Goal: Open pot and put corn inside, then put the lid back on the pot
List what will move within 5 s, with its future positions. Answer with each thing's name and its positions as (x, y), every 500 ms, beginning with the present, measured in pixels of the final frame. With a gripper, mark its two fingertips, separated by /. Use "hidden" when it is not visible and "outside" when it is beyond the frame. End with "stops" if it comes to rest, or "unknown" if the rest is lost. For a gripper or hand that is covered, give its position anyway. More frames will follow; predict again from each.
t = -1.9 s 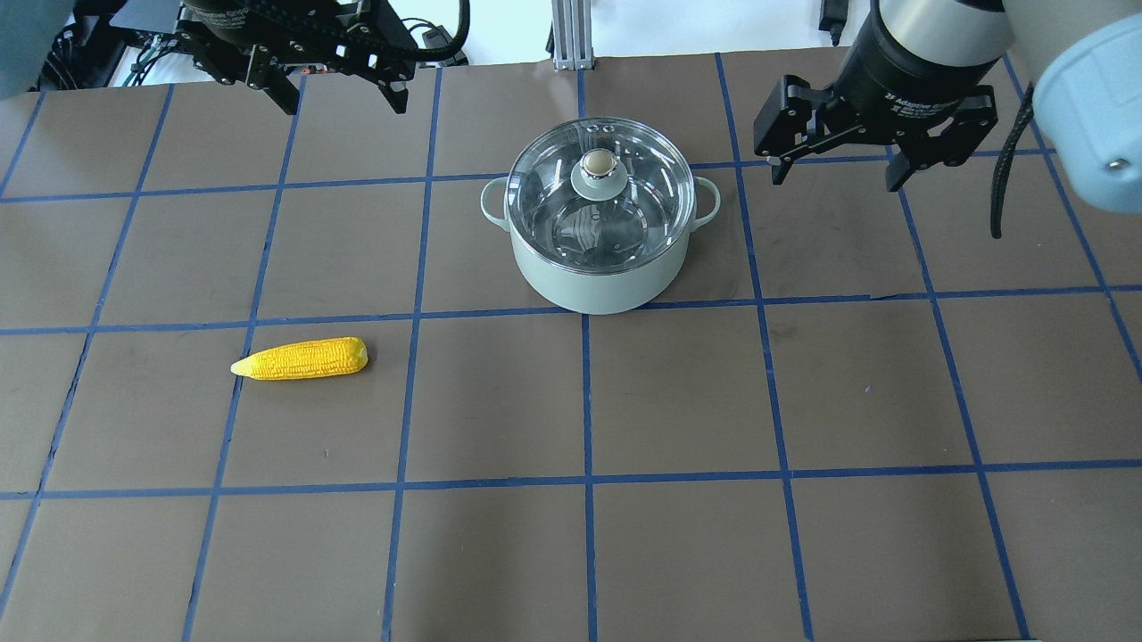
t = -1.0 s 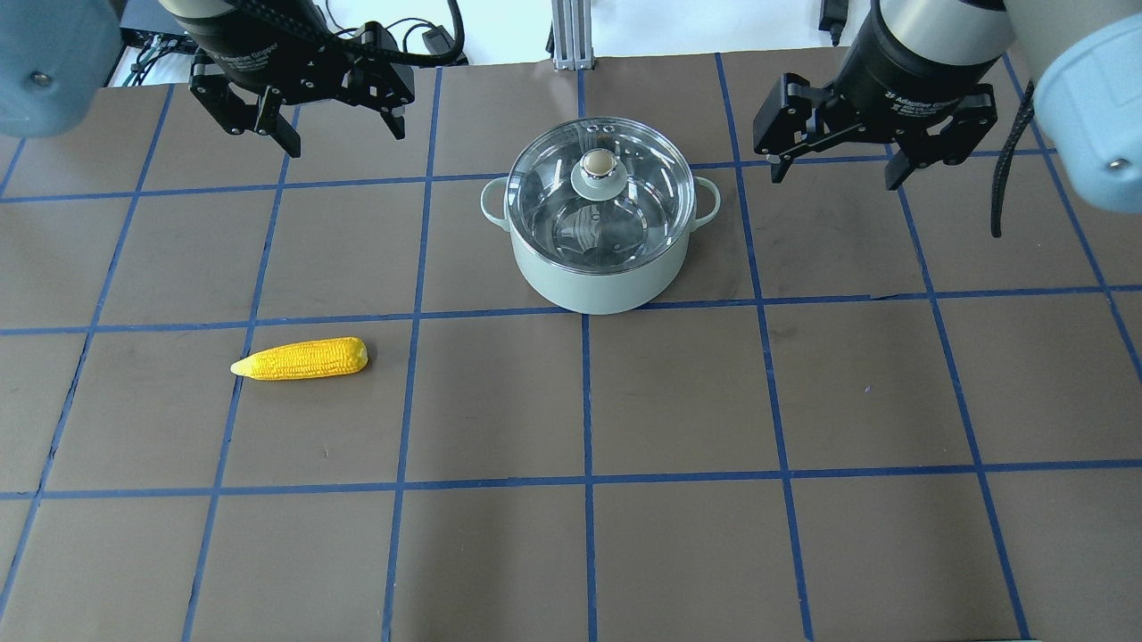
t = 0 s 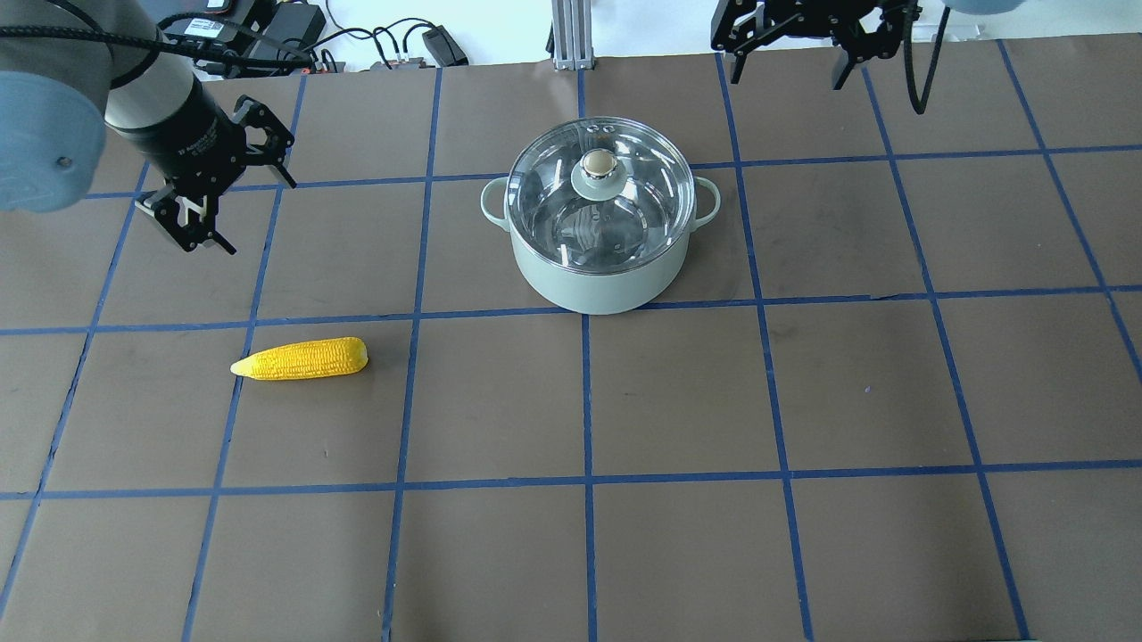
yellow corn cob: (302, 360) (302, 360) (302, 360) (302, 360) (300, 359) (289, 351) (276, 333) (278, 266) (359, 188) (445, 169) (532, 155)
glass pot lid with knob: (600, 193) (600, 193) (600, 193) (600, 193) (601, 191) (609, 179) (635, 168) (749, 172) (849, 214) stops
robot's left gripper: (233, 242)/(289, 183) (265, 330)/(297, 274) (265, 352)/(282, 298) (290, 378)/(293, 323) (301, 383)/(302, 330) (318, 369)/(319, 339) (293, 355)/(294, 329) (289, 262)/(291, 242) (373, 202)/(376, 180) (495, 169)/(496, 147) (573, 153)/(573, 131)
robot's right gripper: (746, 80)/(840, 86) (653, 83)/(730, 93) (573, 118)/(643, 129) (576, 154)/(644, 158) (575, 163)/(637, 166) (587, 166)/(624, 167) (611, 134)/(652, 135) (766, 145)/(817, 143) (828, 175)/(882, 172) stops

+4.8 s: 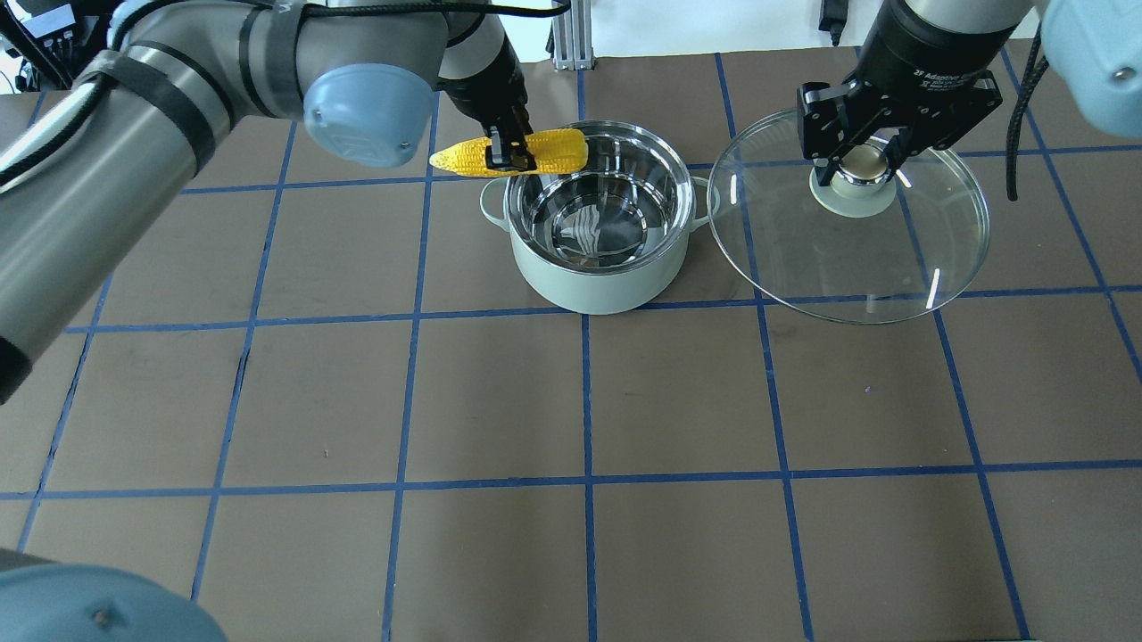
yellow corn cob: (512, 155) (575, 155) (578, 166) (583, 174) (588, 178) (599, 211) stops
glass pot lid with knob: (849, 216) (849, 216) (849, 216) (849, 216) (849, 216) (849, 216) (841, 208) (791, 170) (664, 154) (597, 174) (592, 182)
robot's left gripper: (559, 157)/(559, 135) (587, 165)/(587, 143) (591, 176)/(591, 155) (593, 184)/(592, 163) (599, 189)/(597, 167) (588, 201)/(586, 150) (580, 178)/(576, 111) (489, 165)/(489, 96) (314, 165)/(337, 98) (221, 167)/(267, 103) (229, 166)/(303, 116)
robot's right gripper: (827, 176)/(881, 173) (827, 177)/(881, 173) (826, 177)/(880, 174) (826, 177)/(879, 174) (826, 177)/(879, 174) (825, 178)/(879, 175) (824, 177)/(878, 175) (786, 133)/(837, 131) (649, 111)/(693, 113) (571, 145)/(610, 148) (579, 146)/(617, 147)

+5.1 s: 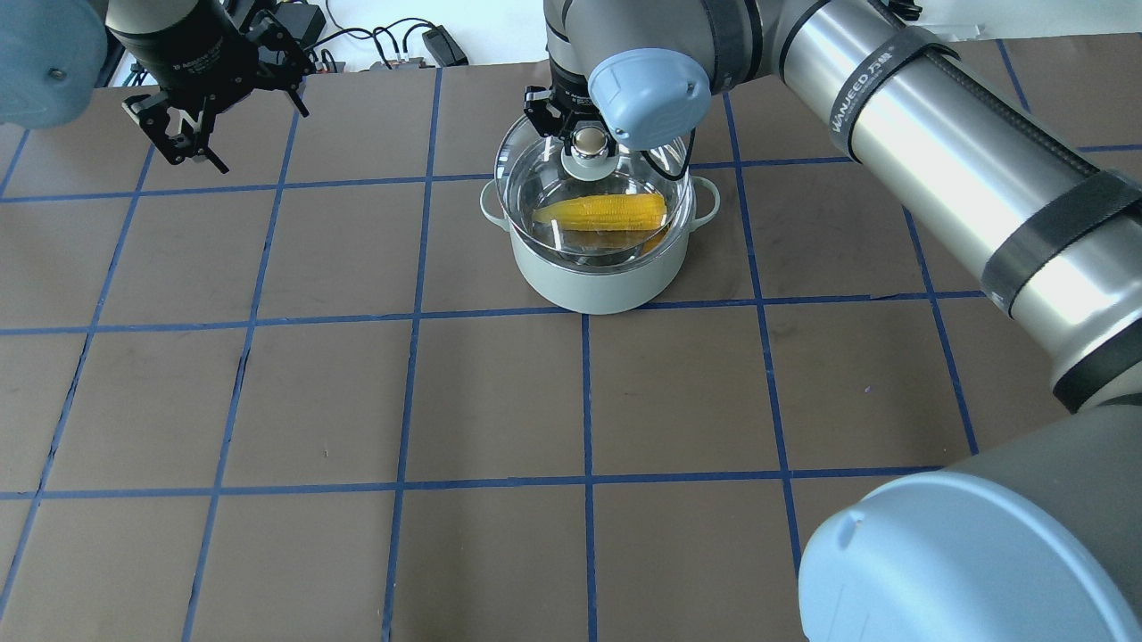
robot's left gripper: (242, 171)/(320, 126) (259, 196)/(350, 173) (268, 190)/(359, 180) (278, 185)/(366, 183) (280, 182)/(367, 188) (280, 182)/(366, 189) (277, 181)/(363, 187) (275, 181)/(362, 186) (280, 185)/(366, 189) stops
robot's right gripper: (580, 147)/(617, 148) (581, 152)/(618, 154) (589, 154)/(626, 156) (591, 157)/(628, 159) (592, 162)/(629, 164) stops

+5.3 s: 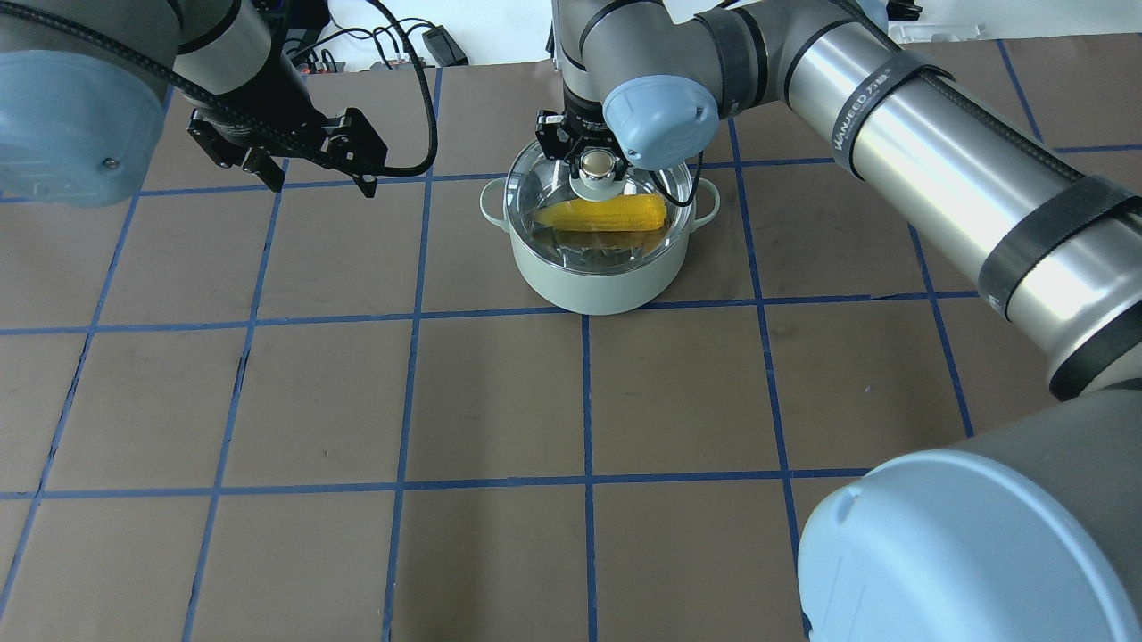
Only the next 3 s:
robot's right gripper: (585, 170)/(625, 173) (571, 159)/(641, 164) (623, 150)/(703, 154) (749, 203)/(844, 199) (774, 190)/(871, 186) stops

